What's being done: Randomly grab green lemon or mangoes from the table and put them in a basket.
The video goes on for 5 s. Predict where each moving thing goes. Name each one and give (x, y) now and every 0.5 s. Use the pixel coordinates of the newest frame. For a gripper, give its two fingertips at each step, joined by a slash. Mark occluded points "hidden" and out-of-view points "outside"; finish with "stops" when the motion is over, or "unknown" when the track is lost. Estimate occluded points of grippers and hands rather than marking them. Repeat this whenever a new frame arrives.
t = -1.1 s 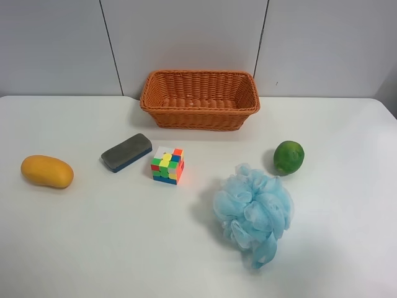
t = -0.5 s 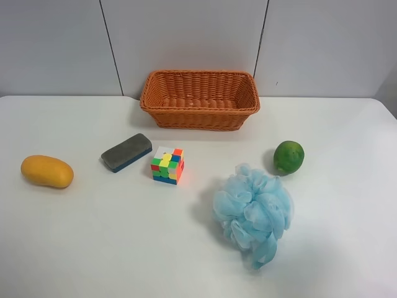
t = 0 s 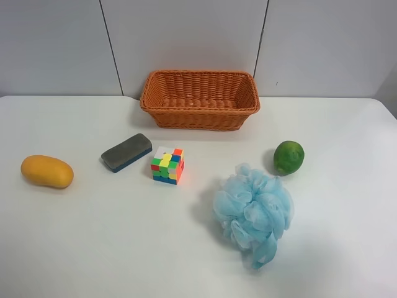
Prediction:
green lemon: (288, 158) (288, 158) (288, 158) (288, 158) (288, 158) (288, 158) (288, 158) (288, 155) (300, 137) (292, 94) (269, 61)
black robot gripper: outside outside (328, 135)/(386, 120) (307, 142)/(361, 131) (278, 154)/(325, 149) (268, 163)/(312, 158) (266, 166)/(305, 162) (271, 163)/(303, 159) (280, 145)/(316, 141) (272, 103)/(309, 100) (250, 69)/(284, 67)

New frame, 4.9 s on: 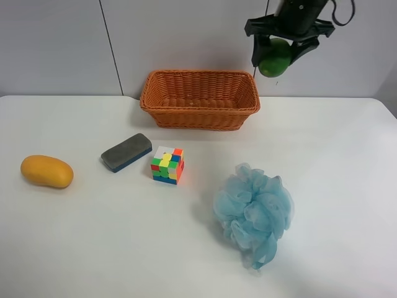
green lemon: (274, 58) (241, 79) (238, 83) (216, 95) (197, 101) stops
black robot gripper: (255, 66)/(290, 65) (226, 84)/(254, 81) (223, 88)/(251, 84) (214, 88)/(250, 84) (218, 84)/(256, 80) (248, 59)/(294, 52) (316, 100)/(353, 92) (387, 179)/(396, 171) outside outside outside

